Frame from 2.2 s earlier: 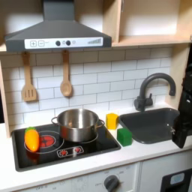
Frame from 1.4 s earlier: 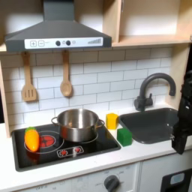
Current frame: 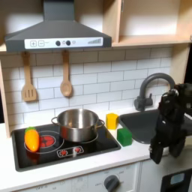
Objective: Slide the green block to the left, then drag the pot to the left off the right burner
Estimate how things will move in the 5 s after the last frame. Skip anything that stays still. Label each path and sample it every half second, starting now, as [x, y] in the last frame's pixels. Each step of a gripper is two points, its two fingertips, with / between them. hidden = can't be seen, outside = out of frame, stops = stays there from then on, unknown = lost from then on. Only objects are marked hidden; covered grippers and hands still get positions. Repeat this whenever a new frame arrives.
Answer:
gripper: [157, 160]/[172, 154] [148, 159]/[162, 153] [140, 147]/[153, 142] [131, 143]/[144, 137] [127, 141]/[139, 135] [123, 139]/[135, 133] [122, 140]/[134, 134] [121, 141]/[133, 136] [122, 139]/[129, 137] [122, 139]/[128, 136] [121, 134]/[128, 131]

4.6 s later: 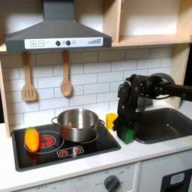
green block: [125, 134] [123, 133] [119, 133] [114, 136] [112, 138] [111, 139] stops
gripper: [122, 137]/[128, 134] [121, 134]/[127, 131] [115, 135]/[122, 132] [110, 139]/[117, 136] [107, 140]/[114, 137] [106, 142]/[113, 139] [105, 145]/[116, 140] [106, 145]/[118, 139] [109, 135]/[122, 129] [116, 129]/[128, 123] [116, 124]/[128, 117]

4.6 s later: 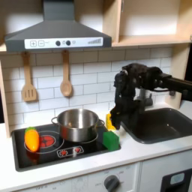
steel pot: [78, 125] [78, 125] [78, 125] [78, 125] [78, 125] [78, 125] [78, 125] [78, 125] [76, 125] [72, 126] [68, 127]
gripper: [116, 127]/[129, 121] [115, 123]/[128, 117] [109, 117]/[121, 111] [101, 117]/[114, 111] [97, 121]/[111, 116] [87, 118]/[101, 114] [77, 119]/[92, 116] [72, 124]/[87, 121] [66, 131]/[80, 127] [56, 131]/[70, 127] [52, 131]/[66, 126]

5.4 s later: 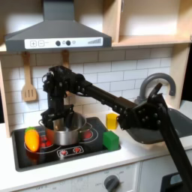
gripper: [50, 131]/[64, 125] [54, 131]/[67, 125] [68, 121]/[81, 116] [75, 112]/[88, 107] [93, 115]/[107, 109] [116, 121]/[131, 116] [134, 130]/[149, 125] [147, 136]/[163, 131] [156, 141]/[173, 136] stops

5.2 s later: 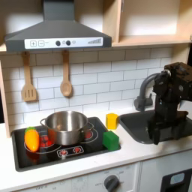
gripper: [156, 141]/[173, 136] [152, 140]/[169, 136] [139, 132]/[155, 128] [126, 119]/[142, 116] [112, 110]/[127, 107] [100, 103]/[113, 99] [100, 89]/[102, 89] [95, 80]/[95, 80] [86, 74]/[86, 74] [80, 69]/[80, 69] [76, 62]/[76, 62]

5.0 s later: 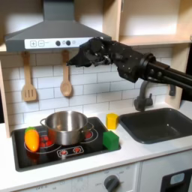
gripper: [76, 62]/[76, 62] [77, 53]/[77, 53] [72, 48]/[72, 48] [68, 47]/[68, 47] [70, 47]/[70, 47] [71, 48]/[71, 48] [72, 48]/[72, 48] [80, 59]/[80, 59] [94, 76]/[94, 76] [106, 93]/[106, 93] [119, 104]/[119, 104]

